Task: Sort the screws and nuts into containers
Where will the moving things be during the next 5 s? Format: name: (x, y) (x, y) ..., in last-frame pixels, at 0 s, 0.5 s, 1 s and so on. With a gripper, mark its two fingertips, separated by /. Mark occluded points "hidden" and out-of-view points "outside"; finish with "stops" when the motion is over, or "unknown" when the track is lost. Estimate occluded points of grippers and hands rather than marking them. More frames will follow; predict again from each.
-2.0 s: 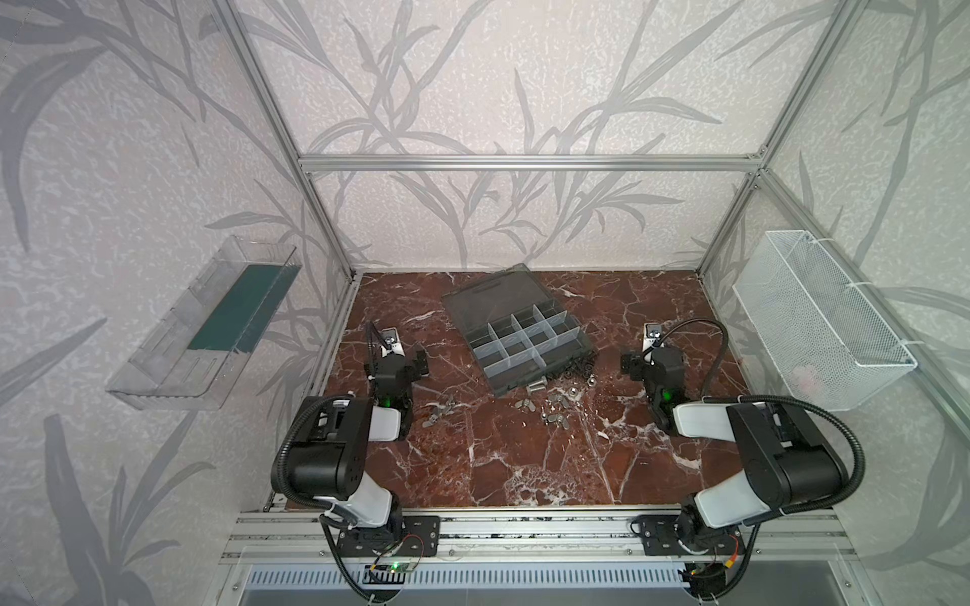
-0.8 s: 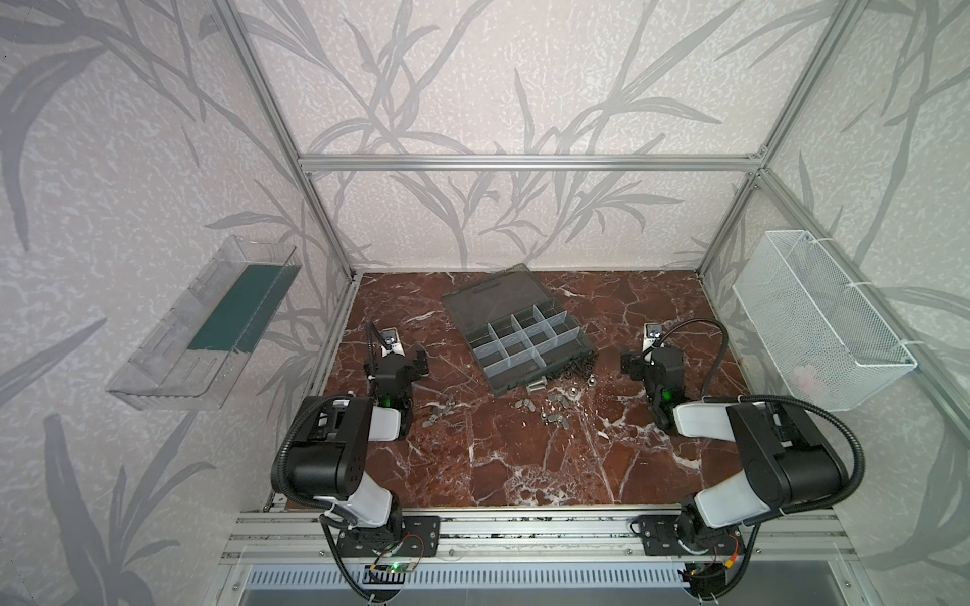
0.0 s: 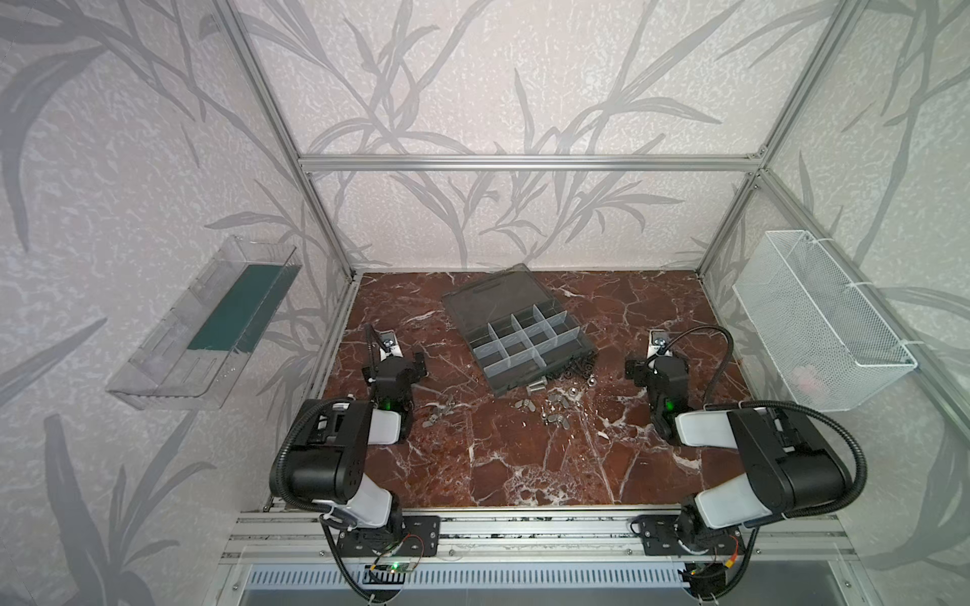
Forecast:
robot's left gripper: (375, 355)/(412, 348) (377, 351)/(414, 344) (393, 328)/(434, 323) (450, 293)/(491, 306) (480, 312)/(515, 332) (469, 322)/(507, 334) stops
robot's right gripper: (634, 351)/(671, 352) (640, 346)/(678, 348) (654, 334)/(691, 347) (619, 325)/(651, 333) (580, 333)/(602, 332) (575, 341)/(586, 340) (579, 342)/(583, 342) (589, 356)/(591, 356) (582, 358)/(583, 358) (574, 345)/(574, 345) (576, 340)/(583, 340)

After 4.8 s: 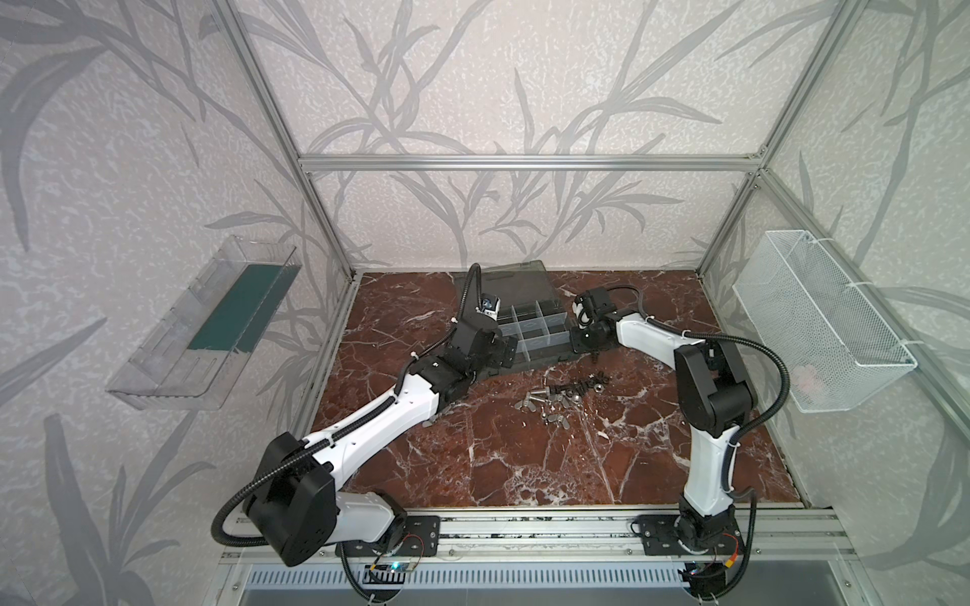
black bolt: (594, 358) (594, 358) (594, 358) (594, 358) (594, 350) (580, 338) (559, 338) hidden hidden hidden hidden
robot's left gripper: (475, 327)/(513, 337) (476, 327)/(513, 338) (493, 331)/(528, 344) (502, 337)/(536, 351) (511, 334)/(543, 350) (508, 326)/(542, 343) (507, 326)/(541, 343) (508, 327)/(541, 344) (509, 328)/(542, 345) (514, 334)/(546, 350) (531, 355)/(562, 373)
robot's right gripper: (575, 344)/(577, 344) (590, 336)/(600, 336) (591, 353)/(601, 354) (590, 354)/(597, 355) (594, 352)/(600, 352) (577, 330)/(584, 329) (552, 341)/(559, 341) (551, 344)/(559, 344) (551, 338)/(561, 337) (569, 345)/(581, 343) (583, 379)/(595, 377)

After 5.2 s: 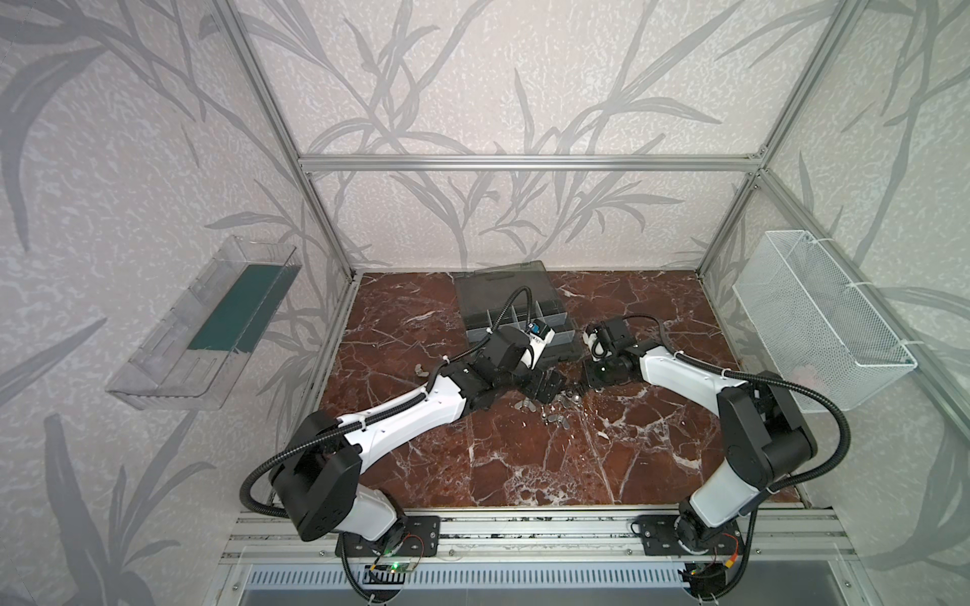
black bolt: (584, 383) (584, 383) (584, 383) (584, 383) hidden hidden hidden hidden (574, 373) (559, 330) hidden
robot's left gripper: (534, 360)/(565, 379) (535, 361)/(566, 381) (534, 360)/(565, 381) (533, 358)/(564, 378) (531, 356)/(562, 376) (529, 354)/(561, 374) (529, 353)/(561, 374) (529, 353)/(561, 374) (521, 340)/(555, 362) (506, 330)/(542, 352) (501, 327)/(538, 347)
robot's right gripper: (581, 379)/(592, 377) (579, 381)/(587, 380) (577, 380)/(585, 379) (578, 377)/(588, 375) (574, 380)/(584, 377) (574, 379)/(581, 376) (573, 379)/(581, 376) (574, 380)/(581, 378) (572, 369)/(579, 367) (555, 326)/(563, 324) (550, 336)/(558, 334)

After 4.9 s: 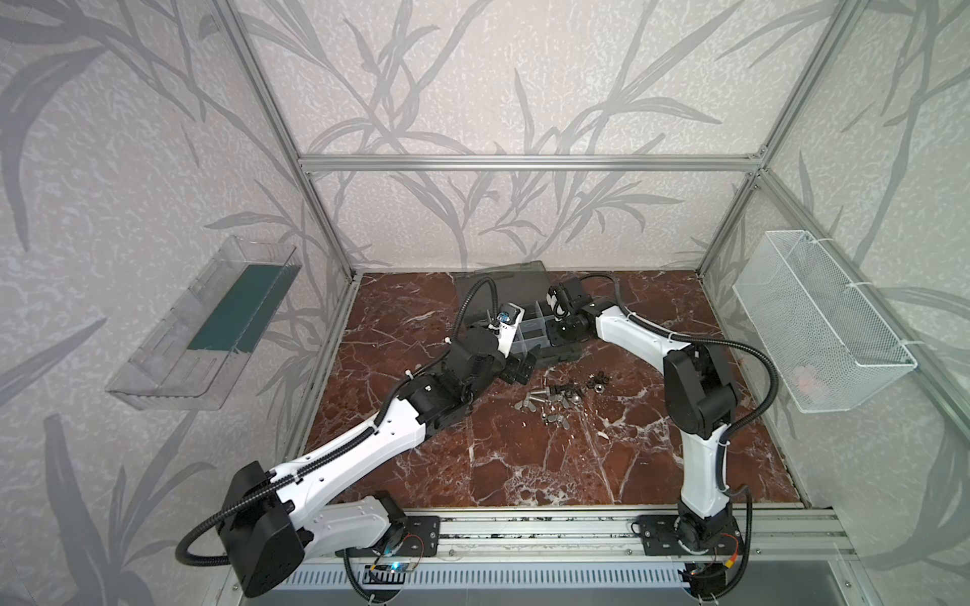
robot's left gripper: (501, 326)/(539, 346) (502, 330)/(538, 350) (503, 332)/(539, 351) (514, 341)/(549, 360) (524, 350)/(557, 368) stops
robot's right gripper: (549, 336)/(557, 335) (551, 337)/(560, 335) (555, 340)/(565, 338) (571, 355)/(593, 350) (580, 386)/(601, 381) (574, 387)/(589, 384) (568, 388)/(579, 386) (571, 389)/(582, 387) (574, 390)/(584, 388) (573, 392)/(581, 390) (574, 383)/(580, 381)

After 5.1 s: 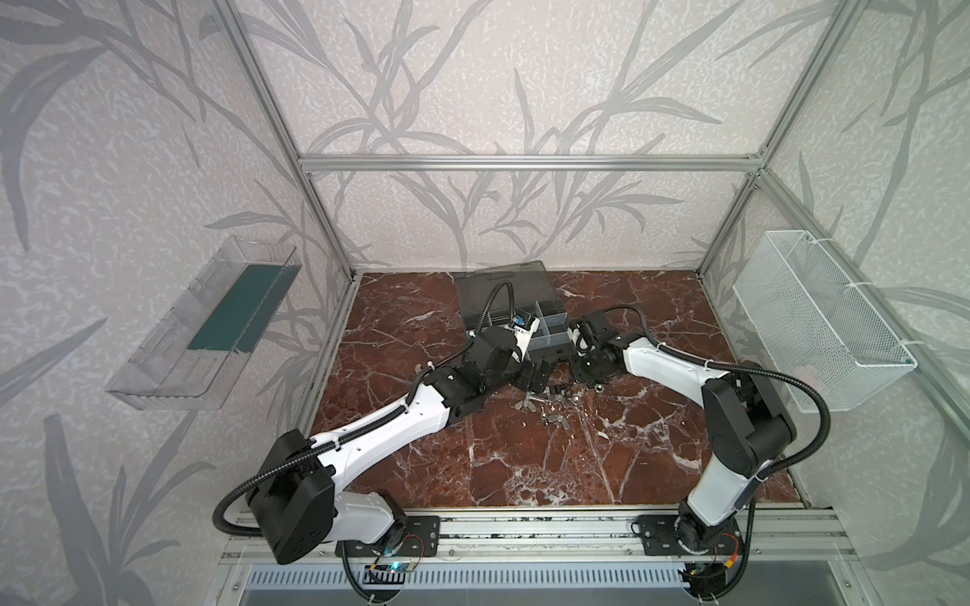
black bolt: (576, 379) (562, 345) hidden hidden hidden hidden hidden hidden hidden hidden hidden
robot's left gripper: (521, 345)/(555, 363) (506, 331)/(542, 349) (505, 330)/(541, 349) (506, 331)/(542, 349) (508, 332)/(543, 351) (514, 342)/(549, 360) stops
robot's right gripper: (571, 375)/(578, 373) (554, 339)/(561, 338) (551, 344)/(558, 343) (550, 342)/(560, 341) (561, 358)/(572, 356) (553, 381)/(564, 378) (550, 386)/(561, 383) (555, 382)/(566, 379) (559, 386)/(569, 383) (560, 392)/(574, 388) (563, 393)/(574, 389)

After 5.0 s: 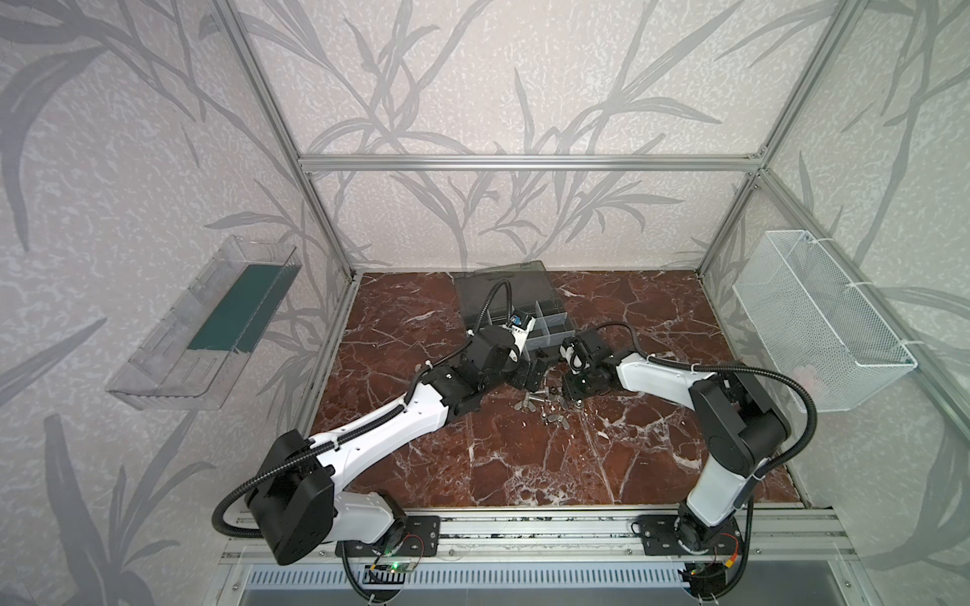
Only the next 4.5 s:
black bolt: (567, 394) (567, 381) (567, 367) (558, 347) hidden hidden hidden hidden hidden hidden
robot's left gripper: (515, 344)/(549, 362) (515, 344)/(549, 362) (508, 336)/(544, 354) (505, 332)/(542, 349) (506, 332)/(542, 349) (505, 332)/(542, 349) (478, 323)/(516, 331) (413, 326)/(447, 309) (402, 359)/(433, 340) (409, 371)/(431, 356)
robot's right gripper: (563, 393)/(574, 389) (565, 392)/(575, 389) (559, 362)/(570, 359) (551, 342)/(562, 340) (549, 344)/(561, 342) (549, 345)/(561, 343) (550, 339)/(564, 336) (527, 362)/(552, 350) (516, 371)/(544, 355) (516, 371)/(544, 355)

